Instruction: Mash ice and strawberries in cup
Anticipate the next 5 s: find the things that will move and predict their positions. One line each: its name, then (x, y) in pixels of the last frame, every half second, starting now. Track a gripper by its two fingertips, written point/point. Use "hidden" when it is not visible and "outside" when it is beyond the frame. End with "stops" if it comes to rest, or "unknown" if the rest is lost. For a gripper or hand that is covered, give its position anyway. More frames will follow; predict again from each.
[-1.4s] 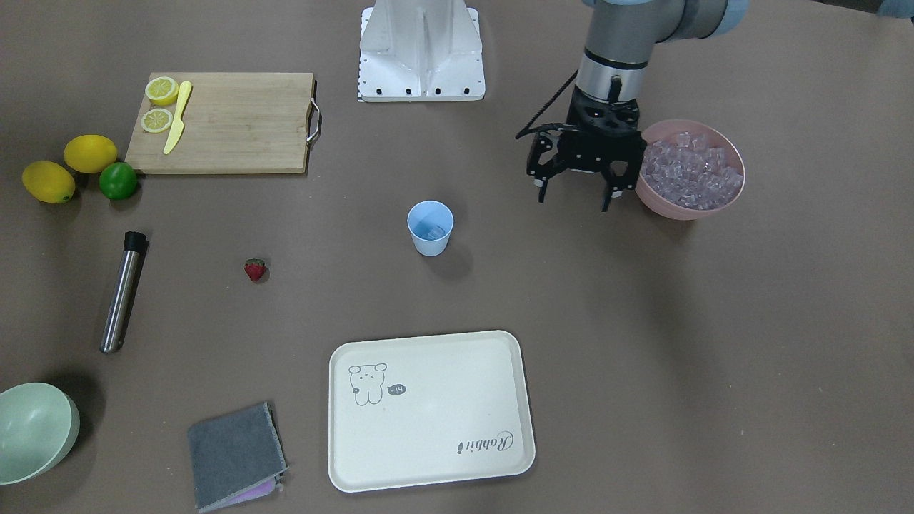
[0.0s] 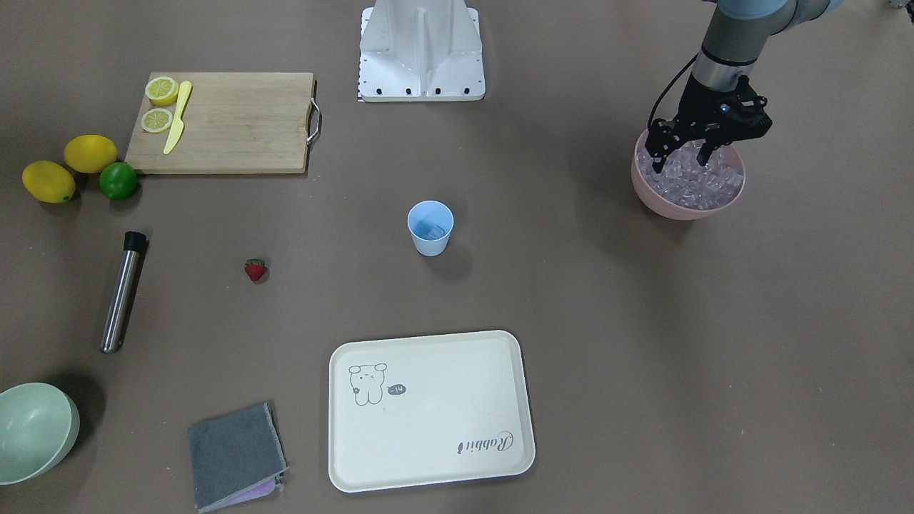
clear ice cube: (680, 166) (680, 166) (680, 166) (680, 166) (679, 165) (679, 165) (678, 164) (634, 171) (586, 178) (538, 186) (496, 203)
robot's left gripper: (698, 165)/(657, 171) (694, 166)/(658, 171) (694, 170)/(661, 175) (692, 177)/(665, 181) (687, 177)/(661, 181) (683, 176)/(659, 179) (681, 171)/(667, 173) (705, 152)/(690, 154) (651, 172)/(636, 171) (535, 194)/(519, 191) (466, 216)/(450, 214)

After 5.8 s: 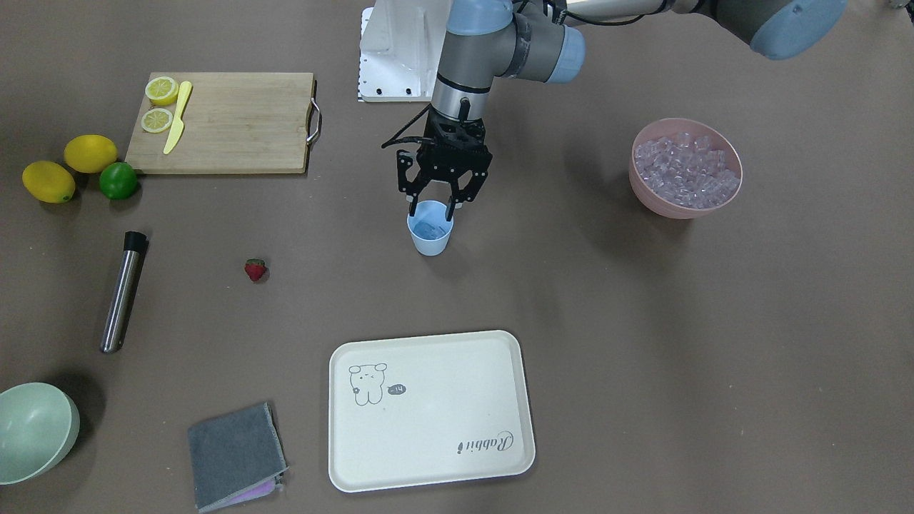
red strawberry: (256, 270) (256, 270) (256, 270) (256, 270) (256, 270) (256, 270) (256, 270) (256, 270) (257, 274) (297, 267) (381, 240)
robot's left gripper: (444, 218)/(413, 214) (484, 202)/(429, 193) (636, 219)/(573, 212) (739, 242)/(672, 242) (786, 253)/(718, 256) (794, 253)/(725, 256) (794, 252)/(725, 255) (794, 249)/(725, 252) (804, 247)/(735, 249) (855, 244)/(785, 249) outside/(860, 230)
robot's right gripper: outside (10, 210)/outside (186, 230)/(123, 237) (246, 237)/(190, 244) (266, 246)/(213, 254) (271, 254)/(220, 262) (278, 262)/(227, 270) (277, 267)/(230, 273) (263, 275)/(244, 278) (297, 275)/(277, 280) (407, 237)/(387, 244)

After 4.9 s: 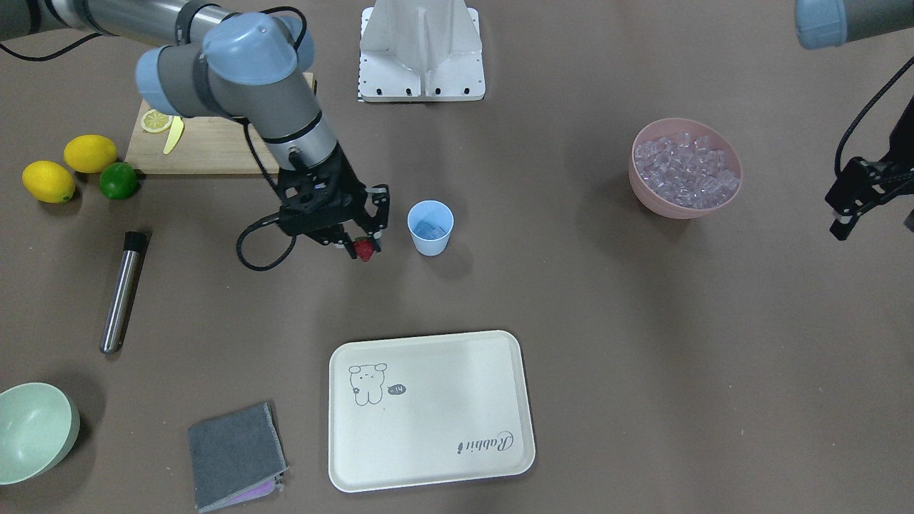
red strawberry: (364, 248) (422, 220) (432, 222) (436, 227) stops
robot's left gripper: (911, 230)/(842, 235) outside/(879, 223) outside/(880, 221) outside/(880, 222) outside/(879, 222) outside/(877, 222) stops
robot's right gripper: (380, 249)/(360, 255) (436, 220)/(418, 227) (438, 215)/(420, 221) (436, 215)/(385, 231) (282, 261)/(220, 275) (109, 297)/(43, 304) (98, 326)/(37, 331) (131, 321)/(72, 326) (133, 320)/(76, 324) (123, 323)/(92, 326) (112, 338)/(94, 339)

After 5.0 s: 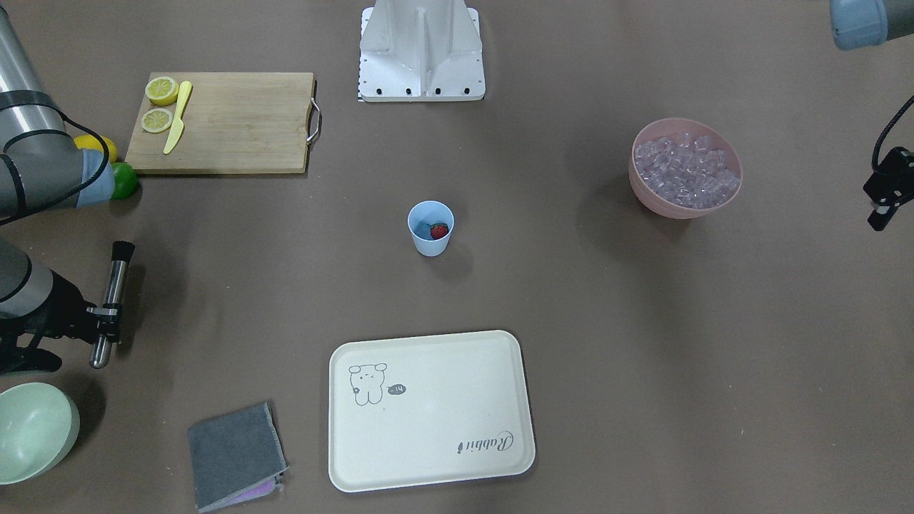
steel muddler with black tip: (111, 304) (134, 287) (156, 271) (245, 248) (315, 232) (367, 220) (420, 207) (440, 206) (441, 210) stops
robot's left gripper: outside/(877, 227) outside/(890, 222) outside outside outside outside outside outside stops
robot's right gripper: (112, 337)/(94, 339) (113, 343)/(92, 348) (165, 295)/(144, 306) (272, 255)/(255, 271) (398, 196)/(385, 212) (445, 178)/(434, 195) (453, 191)/(442, 208) (451, 201)/(441, 217) (452, 208)/(442, 223) (457, 211)/(447, 225) (464, 208)/(453, 225)

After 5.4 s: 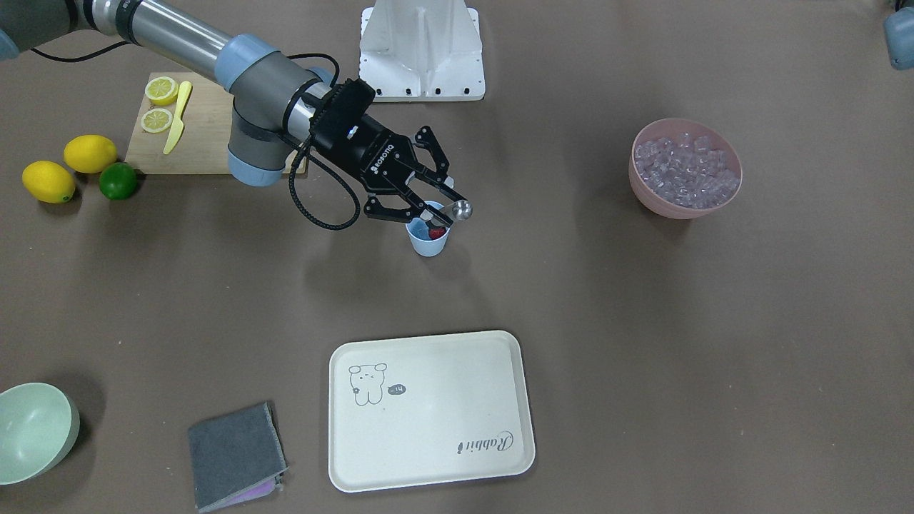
steel muddler with black tip: (447, 214) (443, 218) (442, 222) (450, 225) (449, 239) (436, 270) (291, 310) (176, 317) (111, 301) (96, 292) (104, 288)
robot's left gripper: outside outside outside outside outside outside outside outside outside/(900, 225) outside/(881, 228) outside/(879, 228)
robot's right gripper: (464, 210)/(452, 226) (460, 218)/(449, 233) (456, 231)/(445, 245) (460, 232)/(449, 246) (482, 223)/(469, 240) (453, 283)/(436, 298) (298, 355)/(278, 365) (131, 353)/(112, 356) (89, 336)/(71, 336) (92, 323)/(74, 323) (107, 315)/(88, 315)

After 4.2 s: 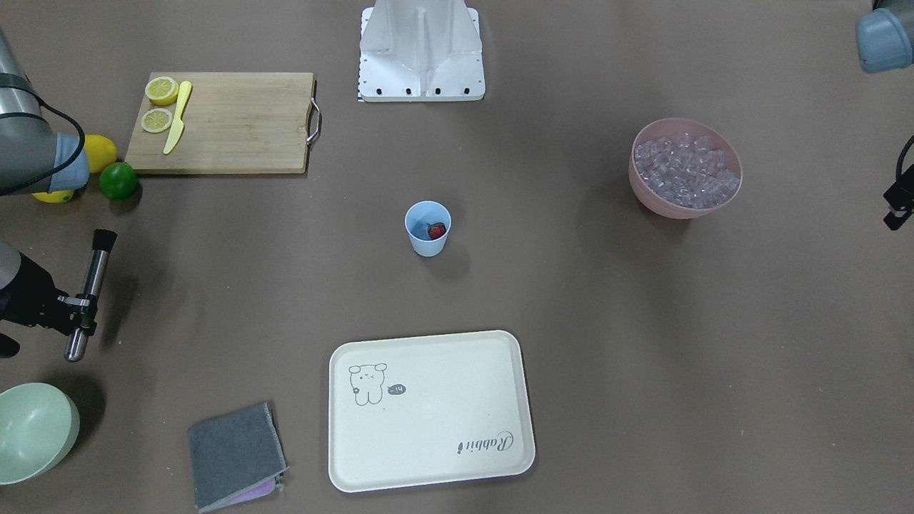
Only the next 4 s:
steel muddler with black tip: (90, 296) (98, 291) (106, 286) (113, 283) stops
robot's left gripper: outside/(892, 226) outside/(880, 228) outside/(879, 228) outside/(879, 228) outside outside outside stops
robot's right gripper: (89, 331)/(71, 331) (95, 320)/(77, 320) (115, 313)/(86, 314) (111, 299)/(50, 301) outside outside outside outside outside

